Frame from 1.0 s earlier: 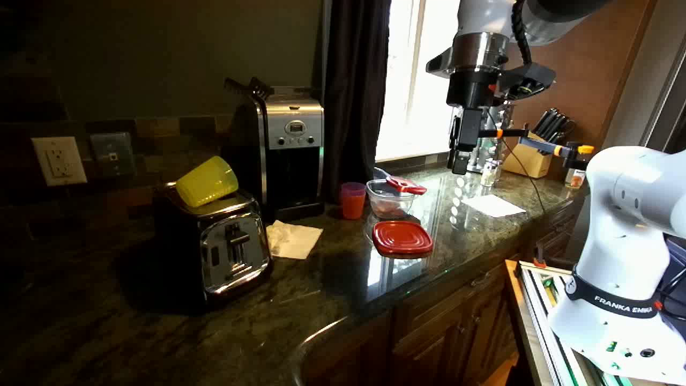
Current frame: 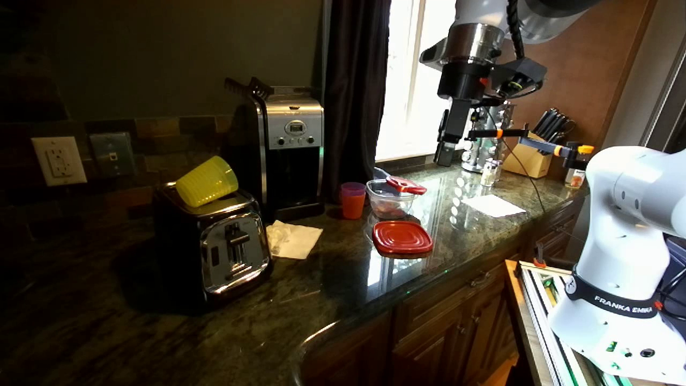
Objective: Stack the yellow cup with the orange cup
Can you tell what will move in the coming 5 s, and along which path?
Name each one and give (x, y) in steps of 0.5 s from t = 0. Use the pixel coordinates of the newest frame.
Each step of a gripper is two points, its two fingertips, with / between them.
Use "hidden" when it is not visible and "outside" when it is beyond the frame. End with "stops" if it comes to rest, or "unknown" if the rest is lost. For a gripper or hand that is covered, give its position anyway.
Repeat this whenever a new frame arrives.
yellow plastic cup: (208, 181) (208, 181) (208, 181) (208, 181) (208, 181) (208, 181) (208, 181) (208, 181) (207, 181) (202, 179) (206, 159)
gripper: (438, 163)/(442, 167) (360, 135)/(358, 128) (314, 128)/(302, 116) (305, 123)/(292, 109) (266, 146)/(243, 129) (253, 147)/(225, 131) (242, 156)/(215, 134) (235, 170)/(207, 146) (215, 172)/(195, 155) (199, 169)/(196, 167) (191, 142)/(190, 140)

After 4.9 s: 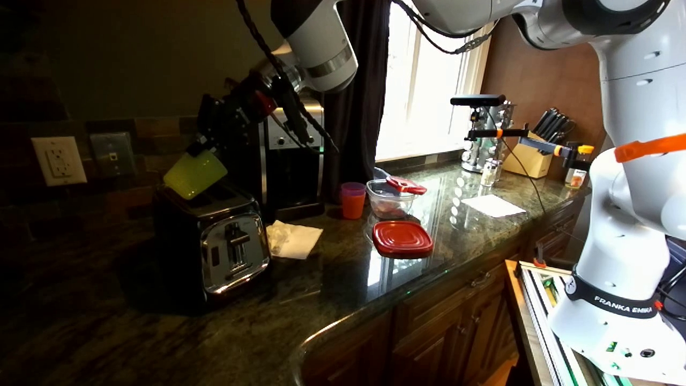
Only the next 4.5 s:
yellow plastic cup: (196, 173) (234, 128) (303, 154) (337, 158) (369, 157) (365, 161) (355, 167) (354, 175) (354, 184) (354, 192)
gripper: (194, 157)/(192, 156) (235, 112)/(234, 111) (306, 145)/(305, 145) (330, 151)/(329, 151) (367, 152)/(366, 152) (346, 159)/(345, 159) (345, 163)/(344, 163) (347, 168)/(346, 168) (350, 168)/(344, 170) (350, 154)/(330, 155)

